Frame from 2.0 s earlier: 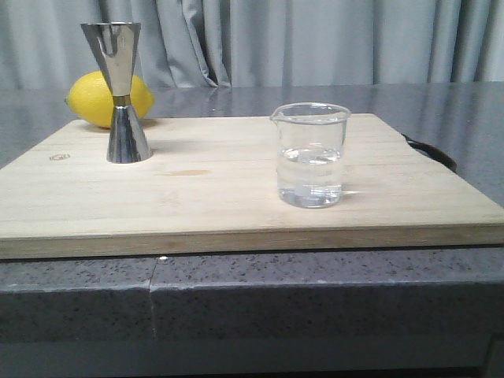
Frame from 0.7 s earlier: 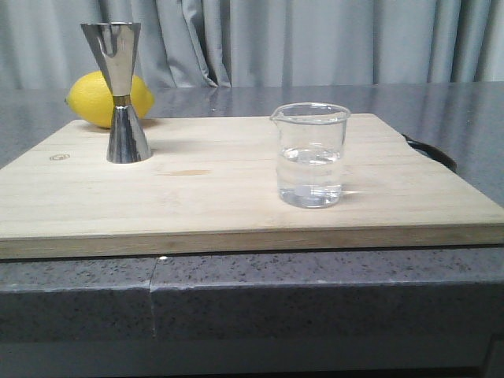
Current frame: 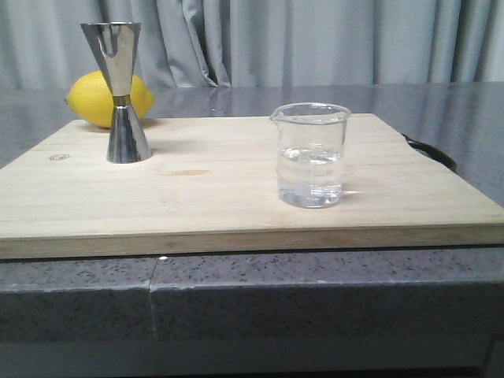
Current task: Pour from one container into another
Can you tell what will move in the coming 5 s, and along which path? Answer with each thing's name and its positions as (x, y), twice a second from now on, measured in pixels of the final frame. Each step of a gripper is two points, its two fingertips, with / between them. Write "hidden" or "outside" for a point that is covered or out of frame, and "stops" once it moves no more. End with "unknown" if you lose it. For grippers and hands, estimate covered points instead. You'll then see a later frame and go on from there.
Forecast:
robot's left gripper: outside outside outside outside outside outside/(14, 61) (56, 124)/(77, 127) (84, 118)/(102, 123) (125, 110)/(142, 113) (139, 111)/(156, 114) (143, 110)/(152, 112)
robot's right gripper: outside outside outside outside outside (491, 88)/outside (434, 131)/(481, 120) (419, 125)/(465, 113) (419, 121)/(465, 109) (419, 119)/(466, 107) (419, 117)/(466, 105)

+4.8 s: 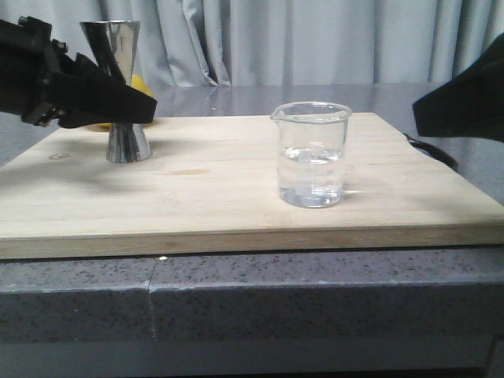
steel jigger: (120, 91) (120, 91) (128, 76) (138, 56) (140, 52) (140, 52) (140, 52) (140, 52) (142, 50) (144, 48) (145, 53)
small glass beaker: (310, 154) (310, 154) (310, 154) (310, 154) (310, 154) (310, 154) (310, 154) (310, 154) (307, 139) (303, 119) (287, 81)
robot's left gripper: (141, 110)/(154, 113) (144, 110)/(151, 112) (156, 90)/(161, 90) (164, 65)/(168, 65) (164, 64)/(168, 64) (164, 64)/(168, 64) (164, 64)/(168, 64) (164, 64)/(168, 64) (164, 64)/(168, 64) (164, 64)/(168, 64) (168, 66)/(172, 65)
robot's right gripper: (419, 117)/(466, 105) (419, 117)/(466, 105) (418, 120)/(464, 109) (352, 156)/(396, 138) (323, 153)/(367, 133) (286, 168)/(341, 141) (284, 145)/(341, 120) (268, 161)/(324, 135) (264, 158)/(313, 137) (266, 155)/(307, 138) (229, 76)/(272, 62)

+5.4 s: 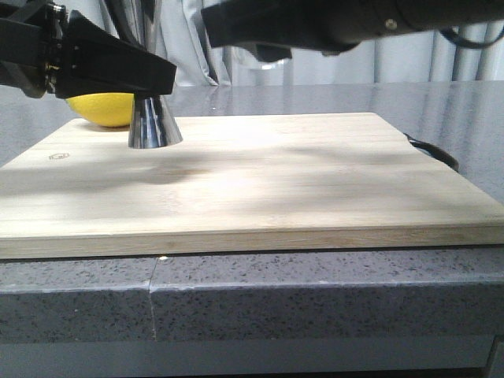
steel jigger: (145, 67) (140, 83) (145, 84) (150, 86) (153, 87) (153, 87) (153, 87) (154, 87) (158, 88) stops
small glass beaker: (256, 24) (230, 2) hidden hidden hidden hidden hidden hidden hidden hidden hidden
robot's left gripper: (171, 81)/(172, 80) (168, 101)/(168, 102) (167, 104)/(168, 104) (182, 106)/(182, 107) (183, 106)/(183, 107) (183, 106)/(183, 107) (183, 106)/(183, 107) (183, 106)/(183, 107) (184, 107)/(184, 107) (190, 108)/(190, 108) (190, 108)/(190, 108)
robot's right gripper: (219, 22)/(260, 8) outside outside outside outside outside outside outside outside outside outside

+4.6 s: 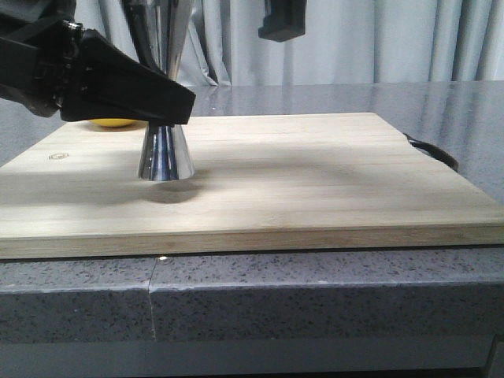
steel jigger: (161, 89) (161, 89) (161, 89) (161, 89) (161, 89) (164, 78) (168, 58) (141, 47) stops
small glass beaker: hidden hidden hidden hidden hidden hidden (308, 21) (303, 57) (319, 85) (319, 91) (319, 97)
robot's left gripper: (190, 108)/(190, 108) (190, 108)/(190, 108) (190, 108)/(190, 108) (190, 108)/(190, 108) (190, 108)/(190, 108) (191, 107)/(191, 107) (196, 69)/(197, 70) (169, 56)/(171, 56) stops
robot's right gripper: outside outside outside outside outside outside (284, 27)/(314, 10) (282, 63)/(312, 52) (295, 91)/(326, 81) (292, 105)/(323, 96) (289, 111)/(324, 101)

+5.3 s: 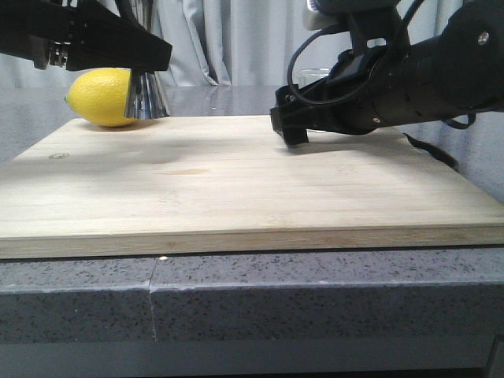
steel jigger: (141, 47) (141, 47) (143, 44) (151, 60) (155, 73) (157, 81) (156, 86) stops
robot's left gripper: (167, 58)/(170, 57) (167, 57)/(170, 58) (169, 50)/(172, 51) (177, 73)/(180, 75) (182, 99)/(185, 101) (183, 95)/(186, 98) (183, 100)/(185, 103) (182, 104)/(185, 107) stops
robot's right gripper: (279, 121)/(333, 105) outside outside outside stops

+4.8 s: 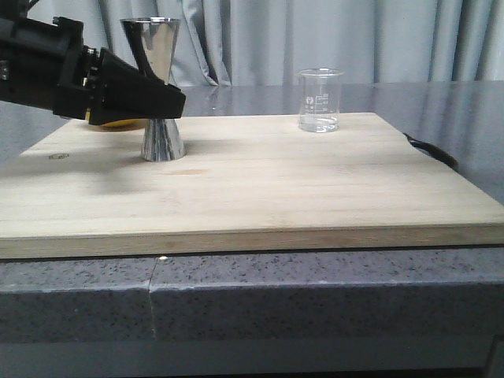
robot's left gripper: (182, 104)/(184, 107) (182, 104)/(185, 107) (180, 103)/(187, 109) (172, 81)/(181, 86) (103, 51)/(105, 50) outside stops

